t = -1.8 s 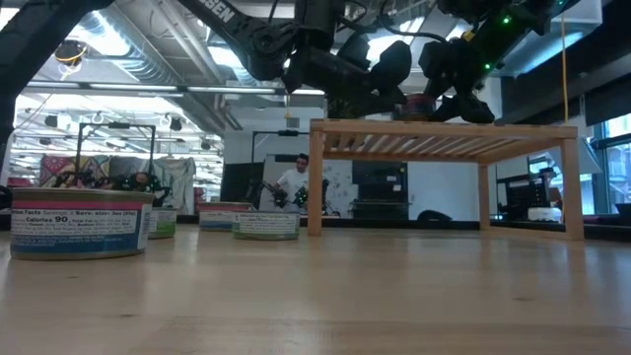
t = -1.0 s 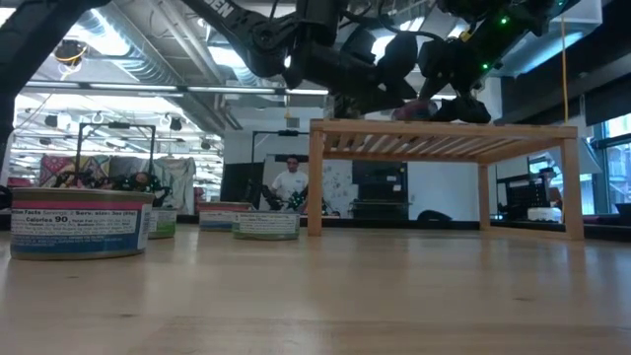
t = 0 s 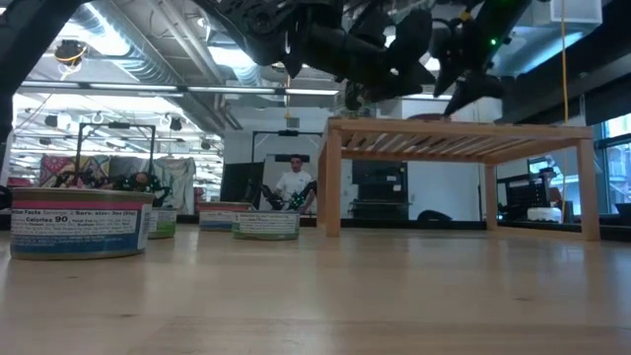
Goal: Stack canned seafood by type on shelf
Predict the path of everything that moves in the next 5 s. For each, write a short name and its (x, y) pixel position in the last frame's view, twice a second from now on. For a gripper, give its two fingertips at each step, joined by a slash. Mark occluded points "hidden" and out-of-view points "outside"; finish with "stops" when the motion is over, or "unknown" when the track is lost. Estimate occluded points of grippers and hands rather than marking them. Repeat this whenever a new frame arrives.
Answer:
robot's left gripper: (424, 88)/(435, 80) (417, 43)/(426, 37) (312, 74)/(309, 66) (249, 161)/(245, 165) (250, 200)/(245, 208) (252, 208)/(246, 217) (250, 215)/(244, 222) (247, 218)/(246, 218) (250, 217)/(250, 217) (250, 216)/(250, 216) (257, 211)/(257, 211)
robot's right gripper: (446, 114)/(436, 97) (453, 86)/(447, 79) (467, 31)/(447, 49) (454, 46)/(416, 57) (413, 182)/(382, 153) (369, 189)/(342, 154) (351, 178)/(326, 143) (355, 182)/(329, 147) (338, 205)/(318, 169) (315, 237)/(303, 194) (301, 234)/(291, 192)

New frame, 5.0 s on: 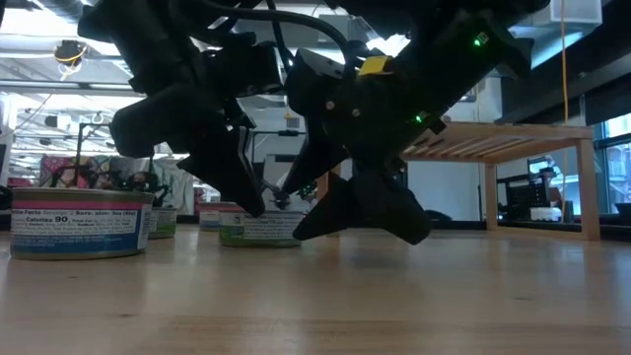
green-label seafood can: (260, 229) (263, 224) (277, 214) (279, 211) (285, 201) (318, 123) (365, 49) (377, 87) (369, 102) (363, 105) (361, 105)
robot's left gripper: (257, 211)/(257, 211) (260, 205)/(260, 205) (277, 186)/(277, 186) (277, 184)/(277, 184) (283, 166)/(282, 165) (308, 27)/(307, 15) outside (342, 14)/(344, 12) (353, 60)/(353, 60) (362, 80)/(362, 80) (357, 90)/(357, 90)
robot's right gripper: (301, 234)/(291, 192) (300, 234)/(290, 192) (299, 240)/(292, 197) (298, 231)/(295, 197) (306, 222)/(302, 199) (336, 129)/(332, 110) (386, 53)/(385, 36) (391, 96)/(390, 82) (378, 108)/(377, 97) (378, 114)/(375, 103) (378, 114)/(375, 102)

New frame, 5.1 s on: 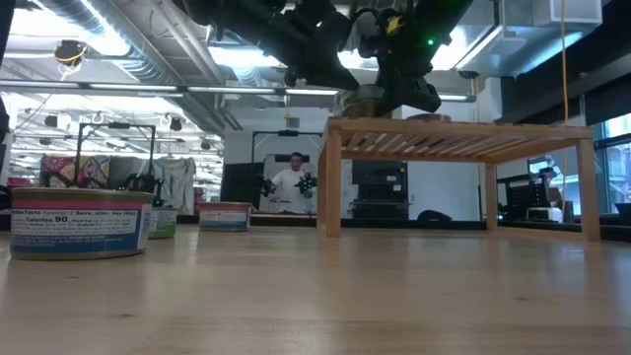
robot's left gripper: (356, 91)/(357, 90) (356, 91)/(356, 91) (356, 91)/(356, 91) (356, 90)/(357, 90) (316, 36)/(316, 36) (196, 42)/(195, 41) (125, 104)/(119, 95) (66, 139)/(67, 133) (54, 179)/(56, 175) (53, 193)/(56, 188) (39, 198)/(44, 192)
robot's right gripper: (378, 114)/(375, 102) (378, 119)/(373, 101) (382, 122)/(371, 99) (390, 105)/(379, 86) (396, 52)/(385, 43) (425, 30)/(392, 38) (385, 86)/(357, 98) (300, 82)/(305, 124) (219, 109)/(248, 165) (180, 151)/(219, 213) (180, 161)/(221, 222)

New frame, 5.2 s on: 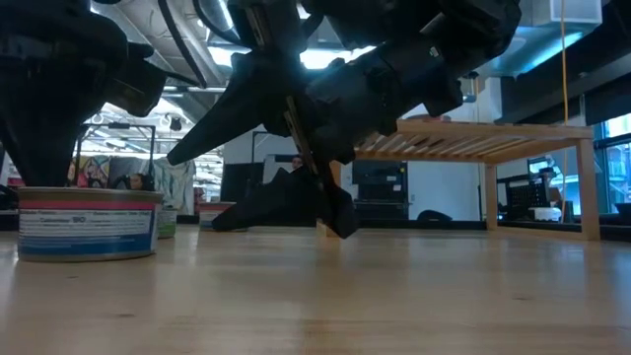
blue and pink seafood can: (89, 225) (49, 228) (56, 228) (87, 227) (118, 226) (147, 220) (168, 218) (171, 211) (165, 210) (159, 214) (157, 218)
robot's left gripper: (41, 202)/(44, 196) (53, 196)/(53, 196) (54, 196)/(54, 196) (73, 190)/(73, 190) (104, 183)/(104, 183) (130, 177)/(130, 177) (159, 176)/(159, 176) (178, 187)/(178, 186) (195, 180)/(195, 180) (198, 174)/(198, 174) (197, 174)/(198, 174)
robot's right gripper: (180, 160)/(220, 222) (181, 157)/(224, 228) (180, 157)/(225, 229) (183, 152)/(229, 231) (194, 181)/(241, 248) (194, 179)/(234, 238) (195, 178)/(235, 239) (196, 165)/(237, 237) (194, 160)/(239, 236) (191, 162)/(236, 235) (191, 167)/(235, 236)

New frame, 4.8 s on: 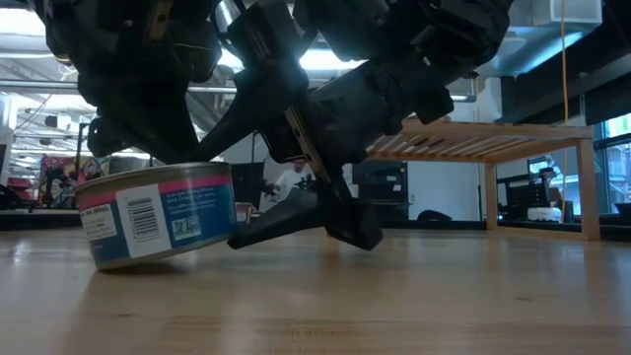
blue and pink seafood can: (157, 215) (156, 223) (156, 230) (156, 230) (156, 230) (107, 233) (138, 232) (169, 232) (189, 232) (193, 216) (197, 189)
robot's left gripper: (198, 174)/(198, 174) (197, 174)/(197, 174) (181, 175)/(182, 173) (154, 185)/(157, 172) (119, 208)/(123, 192) (107, 205)/(107, 204) (120, 203)/(120, 203) (158, 199)/(158, 199) (186, 187)/(186, 187) (207, 168)/(207, 168) (218, 160)/(218, 160)
robot's right gripper: (191, 167)/(235, 236) (195, 178)/(239, 242) (200, 180)/(243, 245) (201, 176)/(244, 244) (199, 166)/(240, 239) (199, 163)/(241, 238) (205, 152)/(248, 236) (214, 175)/(260, 251) (228, 183)/(272, 256) (233, 173)/(276, 252) (228, 141)/(266, 232)

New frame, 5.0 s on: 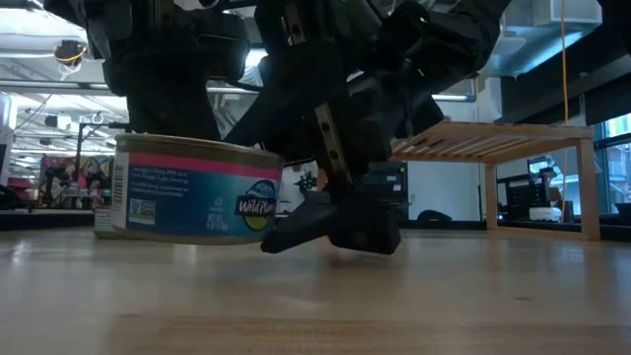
blue and pink seafood can: (197, 189) (201, 212) (194, 223) (192, 206) (191, 190) (191, 180) (190, 176) (181, 196) (173, 217) (177, 219) (178, 219)
robot's left gripper: (218, 160)/(218, 160) (212, 162)/(212, 162) (203, 166)/(203, 166) (211, 157)/(211, 157) (219, 155)/(219, 155) (230, 146)/(230, 146) (220, 155)/(220, 155) (208, 158)/(208, 158) stops
robot's right gripper: (228, 141)/(266, 232) (233, 169)/(275, 250) (238, 183)/(275, 256) (232, 159)/(260, 239) (235, 141)/(260, 229) (235, 131)/(261, 223) (238, 133)/(270, 226) (244, 173)/(280, 252) (228, 150)/(252, 227) (219, 161)/(245, 231) (219, 158)/(243, 228)

